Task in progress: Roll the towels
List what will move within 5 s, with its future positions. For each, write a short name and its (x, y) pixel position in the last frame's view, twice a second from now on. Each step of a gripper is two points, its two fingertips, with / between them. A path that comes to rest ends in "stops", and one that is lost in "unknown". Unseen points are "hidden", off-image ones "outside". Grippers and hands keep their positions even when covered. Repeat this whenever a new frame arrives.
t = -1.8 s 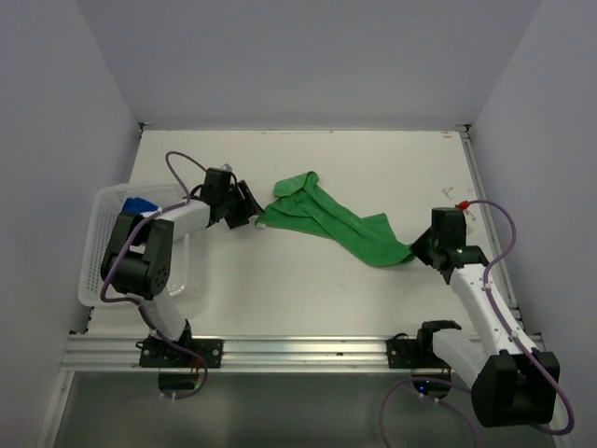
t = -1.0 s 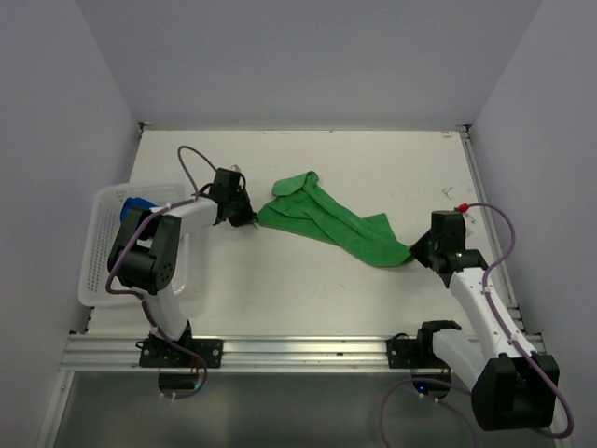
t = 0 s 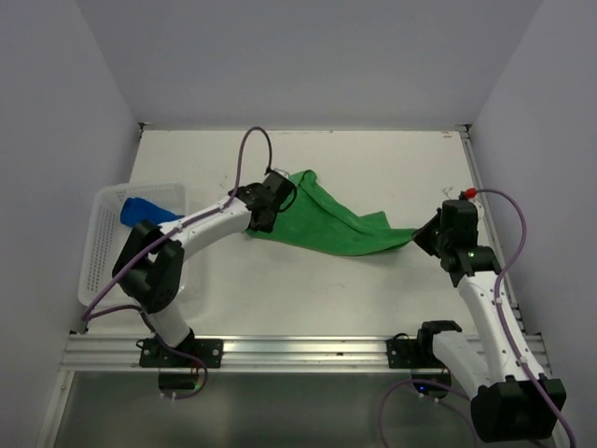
green towel: (327, 222) (327, 221) (326, 223) (326, 223) (326, 223) (326, 223) (326, 223) (326, 220) (324, 189) (322, 165) (322, 203)
robot's left gripper: (250, 221)/(262, 225) (246, 235)/(267, 236) (236, 232)/(249, 228) (232, 235)/(243, 232) (234, 230)/(244, 228) (236, 229)/(240, 227) (240, 226)/(240, 226) (244, 209)/(244, 209) (232, 134)/(232, 134) (217, 144)/(217, 144) (224, 229)/(224, 229)
robot's right gripper: (415, 234)/(416, 234) (416, 246)/(416, 247) (417, 263)/(417, 263) (416, 269)/(416, 269) (415, 268)/(416, 269) (415, 268)/(415, 268) (413, 267)/(414, 268) (413, 252)/(413, 252) (420, 170)/(421, 170) (425, 155)/(425, 155) (418, 246)/(419, 246)

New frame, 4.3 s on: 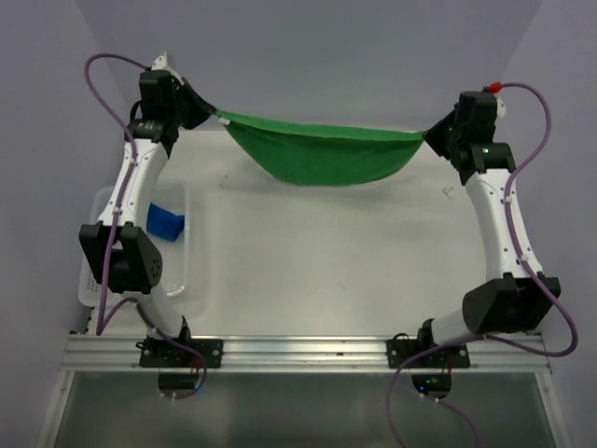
green towel: (322, 152) (322, 190) (323, 227) (323, 224) stops
robot's left gripper: (215, 109)/(215, 109) (223, 212)/(223, 212) (222, 224)/(222, 224) (224, 210)/(224, 210) (225, 217)/(225, 217) (228, 200)/(228, 200) (236, 189)/(236, 189) (237, 186)/(237, 186) (241, 184)/(241, 184) (241, 185)/(241, 185) (243, 178)/(243, 178)
robot's right gripper: (427, 135)/(427, 135) (421, 220)/(422, 220) (419, 252)/(420, 252) (421, 242)/(421, 242) (417, 269)/(417, 269) (418, 262)/(419, 262) (423, 250)/(424, 250) (426, 241)/(426, 241) (422, 241)/(423, 241) (422, 240)/(422, 240) (423, 230)/(423, 230)

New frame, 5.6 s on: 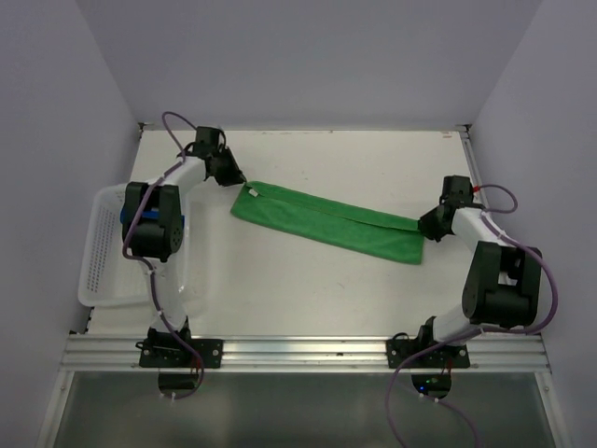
robot's left gripper: (243, 181)/(246, 180) (243, 176)/(248, 173) (244, 178)/(249, 176) (246, 180)/(249, 178) (246, 182)/(249, 180) (240, 187)/(246, 184) (240, 191)/(246, 188) (243, 193)/(249, 190) (247, 188)/(247, 188) stops
robot's right gripper: (421, 229)/(423, 232) (418, 216)/(426, 227) (417, 225)/(420, 231) (417, 227)/(421, 233) (417, 227)/(424, 235) (417, 230)/(424, 238) stops

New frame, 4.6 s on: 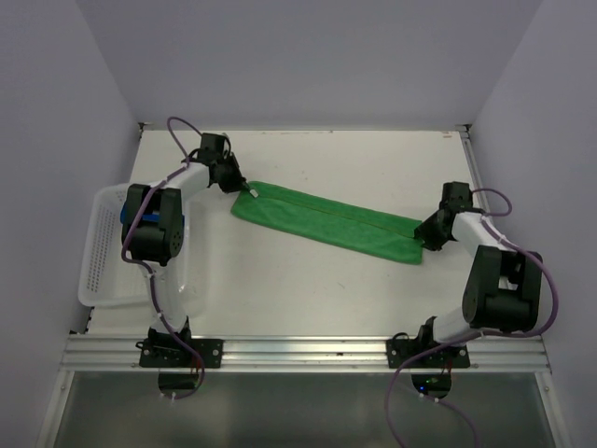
robot's right gripper: (417, 238)/(422, 244) (419, 233)/(422, 237) (421, 233)/(421, 233) (424, 227)/(424, 227) stops

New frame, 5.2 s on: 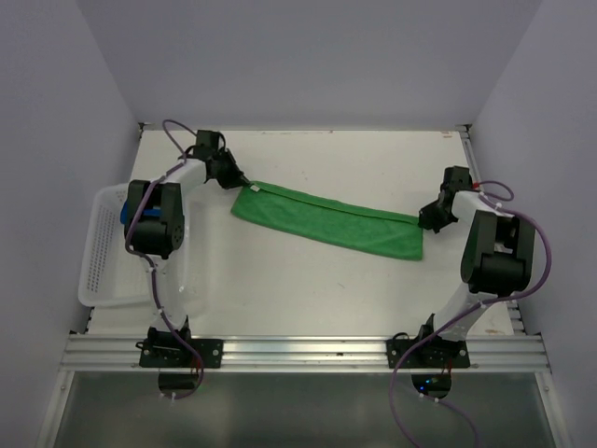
green towel: (327, 221) (328, 220) (329, 219) (329, 218) (329, 217) (329, 217) (329, 217) (329, 217) (329, 217) (331, 218) (354, 223)
robot's left gripper: (248, 182)/(248, 182) (249, 181)/(249, 181) (250, 180)/(250, 180) (250, 180)/(250, 180) (250, 178)/(250, 178) (248, 180)/(252, 177) (237, 170)/(251, 162) (222, 166)/(247, 160) (227, 181)/(257, 181) stops
robot's right gripper: (421, 225)/(421, 225) (421, 223)/(421, 223) (422, 223)/(422, 223) (423, 221)/(423, 221) (421, 217)/(424, 221) (419, 206)/(425, 219) (419, 181)/(429, 199) (419, 219)/(435, 232) (416, 233)/(430, 242) (420, 236)/(422, 237) (444, 243)/(444, 243)

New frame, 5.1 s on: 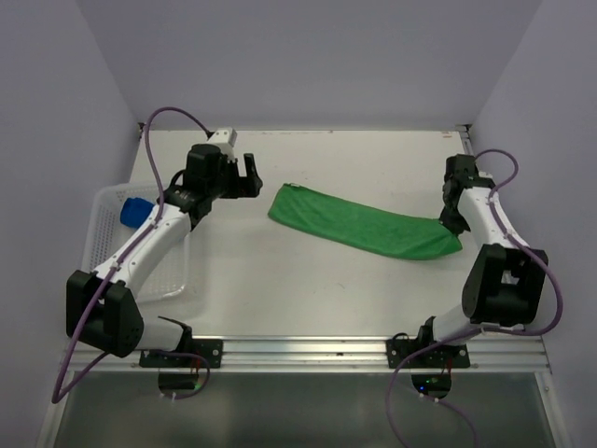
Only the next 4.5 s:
green towel: (362, 225) (350, 219) (334, 215) (327, 216) stops
robot's left gripper: (232, 182)/(261, 183) (241, 183)/(270, 185) (243, 183)/(271, 184) (245, 183)/(272, 185) (245, 184)/(272, 185) (244, 184)/(272, 186) (263, 197)/(288, 199) (274, 206)/(297, 208) (280, 219)/(298, 221) (281, 223)/(290, 224)
robot's right gripper: (457, 232)/(457, 232) (404, 177)/(404, 177) (320, 183)/(320, 183) (309, 188)/(309, 188) (300, 191)/(300, 191) (283, 197)/(297, 199) (352, 199)/(363, 204) (368, 231)/(377, 237) (364, 236)/(372, 242) (362, 240)/(370, 246)

